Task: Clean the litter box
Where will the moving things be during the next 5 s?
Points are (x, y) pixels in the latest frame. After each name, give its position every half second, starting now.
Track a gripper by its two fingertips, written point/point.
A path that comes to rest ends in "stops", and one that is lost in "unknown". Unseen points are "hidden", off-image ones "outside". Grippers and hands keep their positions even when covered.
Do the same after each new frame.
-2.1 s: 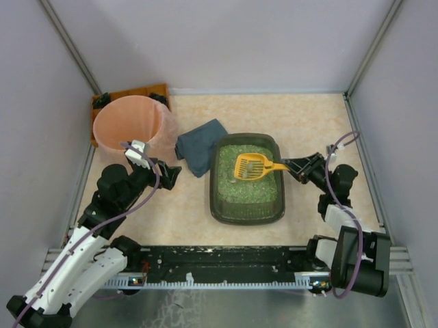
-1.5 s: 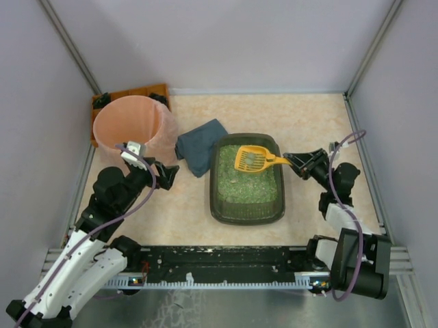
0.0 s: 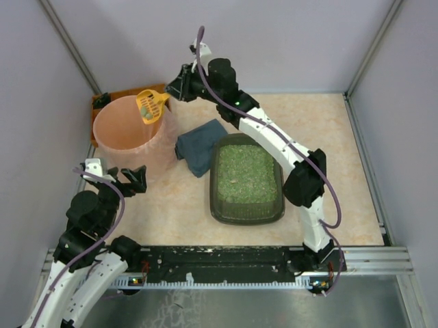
yellow slotted litter scoop: (153, 105) (152, 105) (220, 101) (263, 155) (269, 167) (259, 169) (246, 171) (237, 175) (242, 177) (245, 172) (246, 169)
dark litter box with green litter: (247, 179) (247, 179) (247, 179) (247, 179) (247, 179) (247, 179) (243, 180) (237, 181) stops
robot's left gripper: (118, 167)/(143, 165) (121, 167)/(147, 165) (131, 163)/(156, 165) (142, 161)/(166, 164) (143, 161)/(166, 165) (145, 162)/(168, 165) (147, 161)/(170, 165) stops
robot's right gripper: (163, 89)/(166, 89) (160, 91)/(163, 89) (234, 89)/(238, 89) (268, 140)/(271, 139) (266, 150)/(270, 149) (262, 150)/(265, 150) (250, 156)/(253, 157) (245, 163)/(247, 165) (257, 168)/(258, 170) (269, 161)/(269, 163) (274, 157)/(274, 159)

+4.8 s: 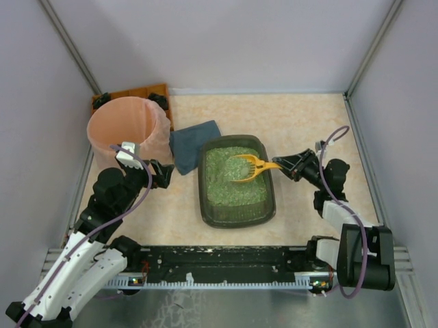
yellow slotted litter scoop: (246, 168) (245, 169) (246, 167) (245, 167) (245, 168) (244, 160) (222, 136) (175, 106) (143, 105) (142, 108) (170, 106)
gray-green litter clump: (244, 171) (246, 171) (240, 167) (239, 164) (238, 161) (237, 154) (214, 130) (165, 101) (133, 102) hidden hidden
robot's left gripper: (150, 161)/(172, 164) (150, 161)/(173, 164) (150, 160)/(173, 164) (150, 161)/(173, 164) (151, 161)/(173, 164) (151, 161)/(173, 164) (138, 160)/(161, 162) (108, 163)/(133, 160) (102, 168)/(127, 163) (103, 168)/(128, 164) (118, 165)/(143, 164)
robot's right gripper: (274, 158)/(274, 160) (271, 159)/(271, 161) (271, 157)/(271, 159) (273, 156)/(273, 157) (273, 157)/(273, 158) (269, 157)/(269, 159) (252, 124)/(253, 125) (191, 86)/(193, 88) (152, 88)/(155, 88) (147, 96)/(149, 94) (168, 92)/(171, 89)

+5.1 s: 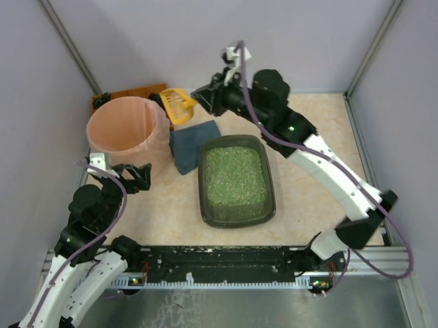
yellow slotted litter scoop: (179, 105) (222, 140) (244, 164) (233, 171) (229, 177) (231, 177) (238, 169) (242, 164) stops
robot's left gripper: (125, 164)/(149, 163) (143, 160)/(166, 162) (155, 162)/(176, 167) stops
robot's right gripper: (193, 93)/(197, 90) (250, 132)/(253, 131) (256, 149)/(259, 149) (237, 162)/(239, 163) (240, 169)/(242, 171) (250, 170)/(251, 172) (260, 163)/(260, 165) (267, 161)/(267, 162) stops

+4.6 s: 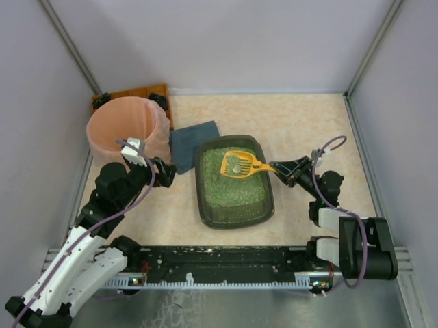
yellow slotted litter scoop: (244, 165) (242, 166) (244, 163) (240, 152) (214, 124) (164, 98) (139, 112) (137, 119) (138, 135) (141, 138) (142, 138)
gray-green litter clump: (237, 169) (235, 168) (234, 166) (230, 155) (203, 128) (156, 104) hidden hidden hidden hidden hidden
robot's left gripper: (156, 160)/(177, 164) (157, 160)/(178, 164) (155, 159)/(177, 164) (148, 159)/(171, 162) (123, 146)/(147, 147) (107, 152)/(132, 150) (102, 156)/(128, 154) (103, 157)/(128, 155) (107, 155)/(133, 154) (112, 153)/(138, 151) (111, 153)/(137, 151)
robot's right gripper: (271, 162)/(270, 164) (269, 162)/(269, 164) (268, 161)/(268, 163) (269, 155)/(269, 157) (241, 114)/(241, 116) (181, 86)/(183, 87) (145, 102)/(148, 100) (141, 106)/(146, 102) (170, 62)/(174, 60) (174, 93)/(184, 89) (144, 118)/(155, 113)

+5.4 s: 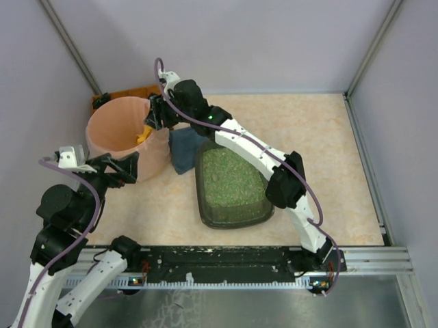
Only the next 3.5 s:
yellow slotted litter scoop: (142, 138) (142, 138) (142, 138) (143, 131) (152, 99) (219, 102) (228, 141) (235, 174)
robot's left gripper: (111, 153)/(137, 152) (110, 153)/(136, 152) (109, 154)/(135, 153) (108, 155)/(134, 153) (109, 154)/(135, 153) (126, 152)/(150, 152) (136, 151)/(160, 153) (141, 152)/(164, 154)
robot's right gripper: (144, 123)/(155, 118) (142, 124)/(151, 119) (142, 126)/(148, 123) (142, 118)/(144, 117) (157, 84)/(160, 83) (249, 100)/(251, 99) (251, 156)/(254, 156) (253, 156)/(265, 158)

